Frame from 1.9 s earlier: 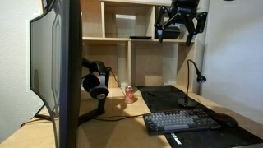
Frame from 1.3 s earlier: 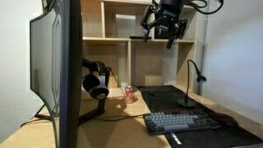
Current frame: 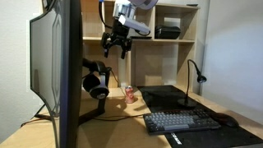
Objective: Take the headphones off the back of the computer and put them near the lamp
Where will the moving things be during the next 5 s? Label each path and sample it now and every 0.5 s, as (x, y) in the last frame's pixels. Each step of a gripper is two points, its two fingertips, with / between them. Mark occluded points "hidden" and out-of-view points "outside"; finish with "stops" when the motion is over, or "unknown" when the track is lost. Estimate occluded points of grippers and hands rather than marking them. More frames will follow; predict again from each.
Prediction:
black and silver headphones: (96, 81) (96, 81) (96, 81) (97, 80) (99, 79) (106, 69) (121, 47) (139, 35) (159, 38) (173, 42) (182, 44)
gripper: (121, 58)/(107, 57) (118, 59)/(103, 58) (109, 66)/(95, 65) (104, 69)/(92, 69) (103, 70)/(96, 70) (109, 53)/(101, 52) (125, 30)/(119, 26) (155, 24)/(150, 20) (166, 27)/(160, 23) (195, 35)/(190, 31) (199, 38)/(196, 34)

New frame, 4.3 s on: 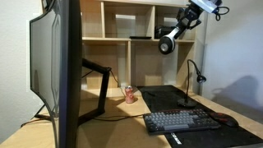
black and silver headphones: (169, 40) (178, 43) (187, 49) (192, 72) (193, 82) (192, 85) (189, 88) (187, 90) (188, 92) (191, 95) (199, 98)
gripper: (182, 33)/(177, 28) (200, 37)/(196, 33) (198, 44)/(195, 40) (202, 68)/(199, 64) (199, 77)/(196, 73) (197, 81)/(194, 78) (192, 84)/(190, 80) (193, 86)/(191, 83) (195, 89)/(192, 86) (201, 101)/(197, 98) (211, 114)/(205, 111)

